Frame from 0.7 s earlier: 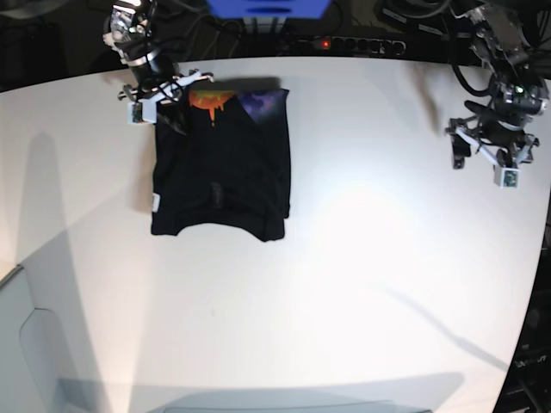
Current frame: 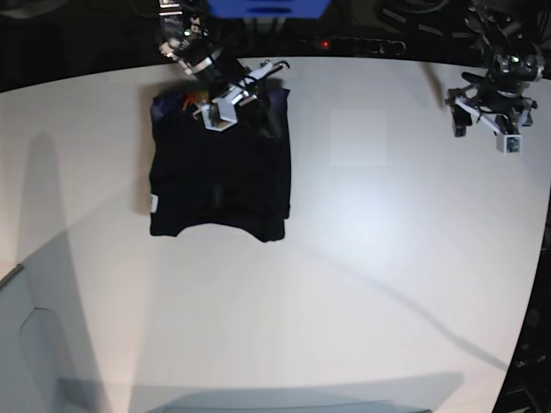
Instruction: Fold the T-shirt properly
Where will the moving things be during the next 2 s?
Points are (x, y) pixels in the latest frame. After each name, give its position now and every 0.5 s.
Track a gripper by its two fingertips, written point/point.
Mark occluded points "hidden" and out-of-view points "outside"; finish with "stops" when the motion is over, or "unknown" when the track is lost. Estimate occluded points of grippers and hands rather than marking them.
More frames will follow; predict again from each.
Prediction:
robot's left gripper: (493, 133)/(458, 133) (499, 119)/(465, 119) (467, 41)/(466, 41) (431, 14)/(431, 14) (364, 0)/(364, 0)
robot's right gripper: (278, 136)/(276, 137) (288, 103)/(287, 104) (223, 80)/(222, 81) (193, 47)/(191, 47) (147, 18)/(146, 19)

